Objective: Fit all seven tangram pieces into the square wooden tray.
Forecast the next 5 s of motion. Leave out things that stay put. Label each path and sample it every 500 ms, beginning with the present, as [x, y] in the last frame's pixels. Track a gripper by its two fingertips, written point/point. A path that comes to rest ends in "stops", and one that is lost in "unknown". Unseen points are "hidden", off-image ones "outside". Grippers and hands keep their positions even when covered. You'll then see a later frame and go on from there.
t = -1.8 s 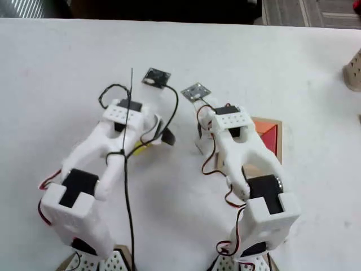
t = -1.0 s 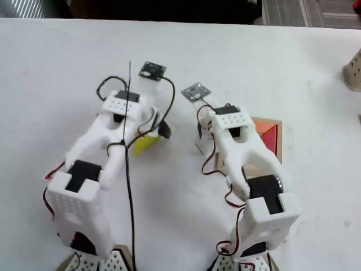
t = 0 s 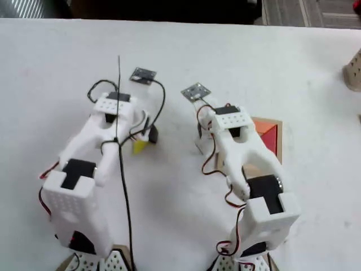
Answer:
yellow triangle tangram piece: [140, 136] [136, 132] [135, 128] [130, 128] [130, 128] [139, 129] [150, 125] [154, 123] [161, 131] [172, 144] [177, 156]
left gripper: [133, 134]/[154, 142] [122, 135]/[144, 141] [102, 131]/[131, 137] [50, 115]/[82, 102] [41, 114]/[72, 99] [42, 114]/[73, 99] stops
right gripper: [205, 147]/[212, 143] [205, 147]/[212, 143] [196, 139]/[204, 136] [156, 130]/[164, 128] [135, 131]/[143, 130] [139, 131]/[147, 130] [148, 125]/[156, 123] [148, 120]/[155, 116] [153, 123]/[159, 118] [165, 131]/[172, 126] [175, 147]/[182, 143]

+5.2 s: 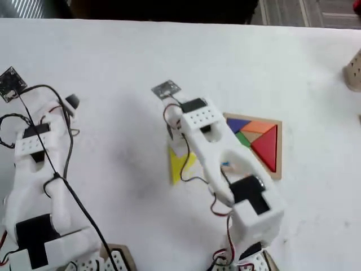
yellow triangle tangram piece: [179, 161] [179, 161] [179, 161] [180, 162] [181, 166] [179, 167] [180, 169] [180, 169] [179, 170] [178, 172] [177, 175]
left gripper: [44, 113]/[76, 99] [52, 112]/[85, 102] [60, 112]/[93, 104] [66, 111]/[98, 104] stops
right gripper: [179, 154]/[186, 149] [178, 156]/[185, 153] [176, 158]/[184, 156] [173, 159]/[182, 157] [170, 163]/[180, 160] [172, 161]/[182, 159] [176, 162]/[186, 160] [172, 162]/[183, 160] [169, 163]/[184, 161] [169, 166]/[185, 163] [171, 171]/[181, 169]

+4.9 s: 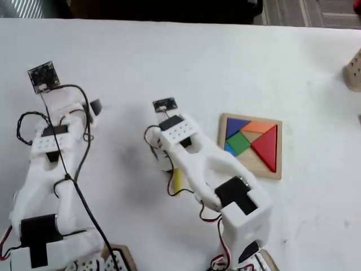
yellow triangle tangram piece: [177, 175] [177, 174] [198, 163] [230, 157] [237, 160] [244, 160] [246, 159] stops
left gripper: [66, 111]/[99, 104] [66, 111]/[99, 104] [66, 111]/[99, 104] [66, 111]/[99, 104] [66, 111]/[99, 104] [66, 111]/[99, 104] [66, 111]/[99, 104] [66, 111]/[99, 104] [66, 111]/[99, 104] [77, 113]/[109, 112] [105, 122]/[124, 124]
right gripper: [170, 171]/[181, 169] [172, 171]/[180, 169] [199, 167]/[203, 161] [233, 161]/[233, 154] [241, 163]/[240, 156] [248, 164]/[247, 156] [257, 159]/[256, 150] [263, 155]/[264, 146] [260, 165]/[269, 155] [251, 181]/[264, 177] [257, 184]/[268, 185]

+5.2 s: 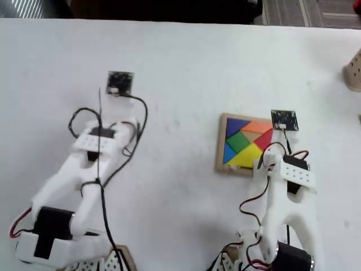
yellow triangle tangram piece: [247, 159] [246, 158] [244, 157] [239, 157] [231, 158] [231, 158] [234, 158] [238, 158] [242, 158] [246, 158] [249, 158]
left gripper: [117, 126]/[130, 129] [139, 130]/[148, 133] [160, 133]/[167, 137] [173, 135]/[178, 139] [173, 135]/[178, 139] [172, 135]/[178, 139] [172, 135]/[177, 138] [171, 134]/[176, 137] [170, 134]/[176, 137] [170, 134]/[176, 137] [175, 135]/[180, 139]
right gripper: [261, 183]/[271, 185] [258, 176]/[267, 178] [255, 169]/[263, 170] [253, 164]/[260, 165] [247, 161]/[255, 162] [226, 158]/[233, 158] [231, 167]/[239, 166] [236, 175]/[244, 174] [244, 179]/[251, 179] [252, 179]/[259, 180] [262, 183]/[269, 185]

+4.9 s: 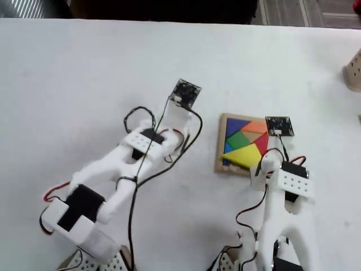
left gripper: [170, 134]/[176, 137] [192, 141]/[197, 145] [227, 169]/[231, 175] [247, 180]/[250, 186] [244, 162]/[248, 167] [227, 146]/[232, 151] [229, 148]/[234, 153] [197, 137]/[202, 142] [193, 160]/[197, 166] [192, 165]/[196, 171] [193, 165]/[197, 171]
right gripper: [258, 180]/[266, 181] [276, 198]/[283, 202] [291, 211]/[298, 215] [290, 211]/[297, 215] [289, 211]/[296, 215] [289, 211]/[296, 215] [288, 209]/[295, 213] [287, 208]/[293, 212] [270, 188]/[277, 190] [266, 179]/[273, 181] [265, 173]/[272, 174]

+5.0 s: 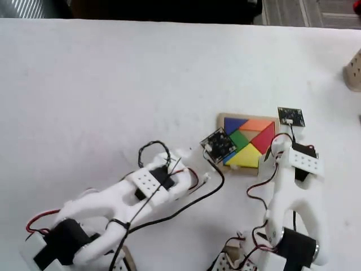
left gripper: [193, 165]/[197, 171] [191, 164]/[195, 170] [191, 163]/[195, 169] [174, 150]/[179, 154] [129, 141]/[135, 144] [102, 150]/[108, 152] [95, 165]/[102, 166] [94, 168]/[101, 169] stops
right gripper: [265, 173]/[272, 174] [253, 165]/[261, 166] [241, 154]/[249, 154] [256, 155]/[263, 157] [260, 168]/[267, 169] [252, 177]/[260, 178] [244, 180]/[253, 180] [251, 168]/[260, 169] [254, 160]/[263, 160] [245, 162]/[253, 162] [236, 165]/[244, 164]

